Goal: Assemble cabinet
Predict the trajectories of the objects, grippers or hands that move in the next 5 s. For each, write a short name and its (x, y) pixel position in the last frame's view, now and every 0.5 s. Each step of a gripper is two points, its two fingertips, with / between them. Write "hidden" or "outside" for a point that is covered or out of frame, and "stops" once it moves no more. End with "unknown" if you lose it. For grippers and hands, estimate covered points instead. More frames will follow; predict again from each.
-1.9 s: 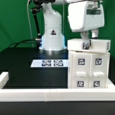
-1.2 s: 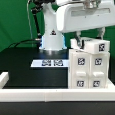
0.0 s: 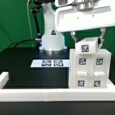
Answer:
white cabinet top block: (89, 45) (90, 45) (91, 45) (91, 45) (86, 47) stops
white cabinet body: (90, 69) (89, 69) (89, 69) (87, 69) (84, 70) stops
white cabinet door with handle: (82, 72) (80, 71) (79, 70) (77, 70) (73, 71) stops
white cabinet door with handle: (99, 72) (97, 73) (96, 73) (93, 73) (91, 74) stops
gripper: (80, 45)/(98, 44) (81, 44)/(95, 44) (84, 43)/(92, 44) (89, 43)/(91, 44) (89, 40)/(93, 41) (89, 36)/(96, 36) (85, 38)/(107, 35) (86, 38)/(113, 34) (85, 39)/(108, 35) (78, 44)/(98, 40) (74, 50)/(95, 46)

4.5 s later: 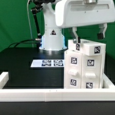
white cabinet top block: (87, 47) (87, 47) (86, 47) (86, 47) (87, 47) (85, 46) (83, 45) (84, 44) (87, 44) (89, 45) (90, 45)
white cabinet body: (84, 70) (84, 70) (84, 70) (85, 70) (86, 70) (85, 69) (84, 68) (85, 68) (86, 68) (88, 69) (90, 69)
white cabinet door with handle: (73, 71) (73, 71) (73, 71) (73, 71) (74, 71) (74, 71) (73, 70) (74, 70) (74, 69) (75, 68) (76, 66)
white cabinet door with handle: (91, 74) (91, 74) (90, 74) (91, 74) (92, 75) (92, 74) (91, 72) (91, 72) (92, 71) (88, 72) (85, 72)
gripper: (78, 44)/(98, 40) (74, 50)/(95, 46) (78, 49)/(92, 46) (77, 49)/(94, 46) (78, 48)/(96, 46) (77, 48)/(95, 46) (75, 47)/(91, 45) (78, 46)/(90, 45) (82, 46)/(89, 45) (88, 45)/(88, 46) (92, 45)/(87, 48)

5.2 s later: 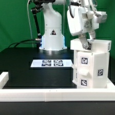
white cabinet top block: (91, 45) (91, 45) (90, 45) (90, 46) (89, 46) (88, 46) (88, 46) stops
white cabinet body: (91, 69) (91, 69) (91, 69) (90, 69) (90, 70) (89, 70) (88, 70) stops
white cabinet door with handle: (77, 66) (77, 66) (76, 67) (75, 67) (74, 68) (73, 68) (72, 68) stops
white cabinet door with handle: (85, 72) (85, 72) (85, 72) (85, 73) (84, 73) (85, 74) (85, 74) (85, 74) (85, 74) (85, 74) (84, 74)
gripper: (93, 45)/(88, 48) (95, 39)/(88, 42) (92, 40)/(95, 41) (90, 39)/(108, 37) (88, 39)/(111, 34) (86, 37)/(111, 31) (86, 38)/(107, 32) (89, 38)/(99, 34) (88, 43)/(91, 39) (87, 47)/(90, 43) (85, 47)/(89, 43)

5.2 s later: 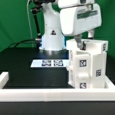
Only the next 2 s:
white cabinet door with handle: (83, 74) (82, 75) (79, 74) (75, 73) (73, 73)
gripper: (83, 47)/(90, 43) (79, 47)/(92, 43) (77, 46)/(93, 43) (78, 46)/(95, 43) (78, 44)/(100, 41)

